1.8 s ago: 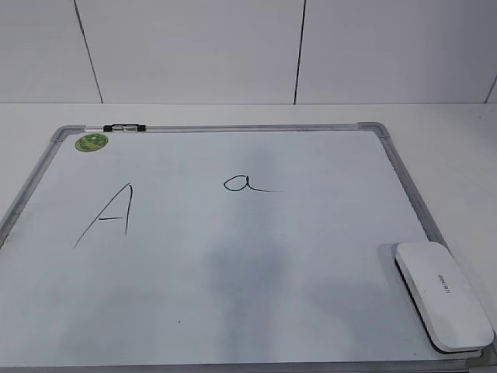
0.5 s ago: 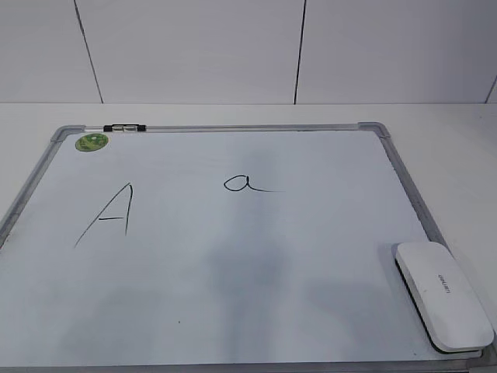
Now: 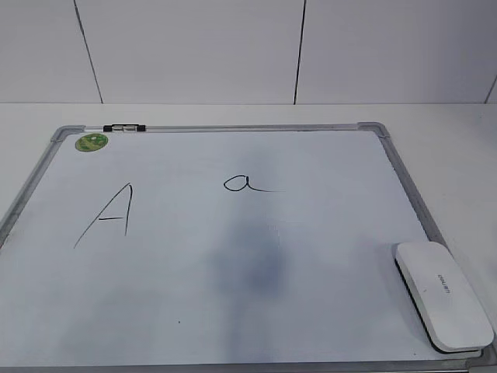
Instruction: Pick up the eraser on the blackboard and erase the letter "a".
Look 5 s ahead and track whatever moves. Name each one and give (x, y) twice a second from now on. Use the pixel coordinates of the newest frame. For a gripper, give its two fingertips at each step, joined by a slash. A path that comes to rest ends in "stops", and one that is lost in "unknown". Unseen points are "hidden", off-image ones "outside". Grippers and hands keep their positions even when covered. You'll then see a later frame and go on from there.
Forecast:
right gripper: outside outside outside outside (456, 290)/(495, 287) (435, 292)/(495, 289) (427, 291)/(489, 288) (422, 292)/(489, 288) (420, 295)/(486, 290) (414, 300)/(483, 294) (410, 304)/(480, 296)

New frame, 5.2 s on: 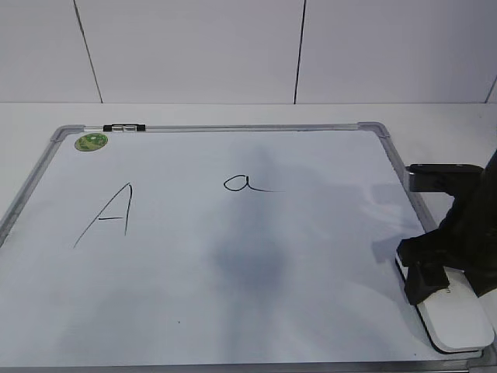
white whiteboard eraser: (443, 296) (443, 296) (447, 280) (458, 273) (470, 266) (475, 262) stops
right gripper: (412, 304)/(478, 296) (412, 304)/(478, 296) (414, 287)/(483, 281) (426, 279)/(489, 273) (438, 271)/(495, 265) (442, 267)/(495, 261) stops

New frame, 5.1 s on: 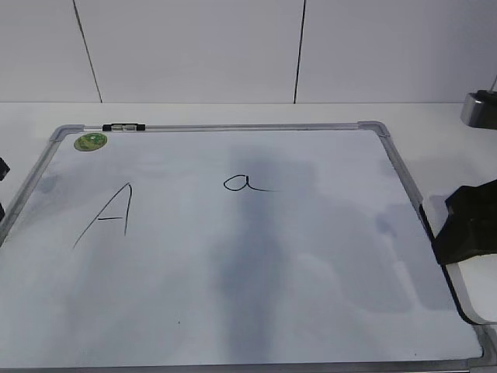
white whiteboard eraser: (474, 259) (474, 259) (474, 259) (472, 256) (438, 238) (361, 207) (284, 176) (272, 180) (240, 194) (230, 199) (265, 181)
left gripper: (1, 219)/(0, 218) (6, 233)/(0, 231) stops
right gripper: (441, 264)/(495, 259) (441, 264)/(495, 259) (441, 264)/(495, 259) (439, 262)/(495, 256) (407, 244)/(465, 237) (334, 211)/(386, 201) (262, 178)/(308, 166) (250, 183)/(295, 171) (219, 199)/(263, 180) (209, 205)/(253, 184) (243, 185)/(287, 170)

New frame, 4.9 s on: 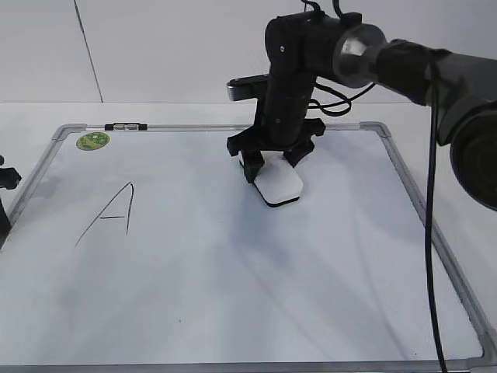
white whiteboard eraser: (271, 178) (246, 190) (204, 189) (256, 169) (356, 195) (413, 205) (412, 202) (409, 208) stops
left gripper: (5, 234)/(0, 232) (4, 235)/(0, 234) (3, 235)/(0, 234) (3, 235)/(0, 234) (3, 235)/(0, 234) (3, 235)/(0, 234) (3, 235)/(0, 234) (3, 235)/(0, 234) (3, 235)/(0, 234) (4, 230)/(0, 229) (6, 220)/(0, 218)
right gripper: (249, 182)/(294, 168) (224, 194)/(268, 176) (181, 195)/(228, 172) (231, 175)/(280, 151) (329, 200)/(381, 179) (383, 207)/(440, 197) (383, 203)/(439, 199) (381, 210)/(436, 206) (379, 206)/(434, 203) (381, 183)/(437, 181) (396, 139)/(453, 136)

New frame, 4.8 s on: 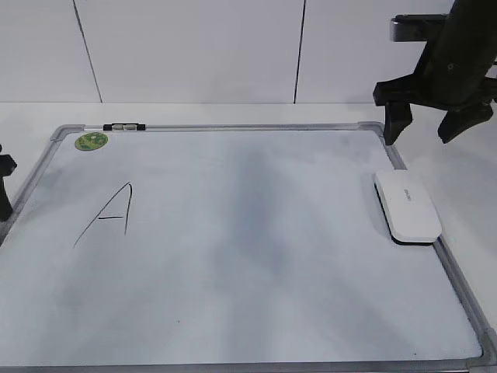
right gripper: (388, 145)/(444, 143) (414, 125)/(472, 120) (478, 43)/(494, 40) outside outside outside outside outside outside outside outside

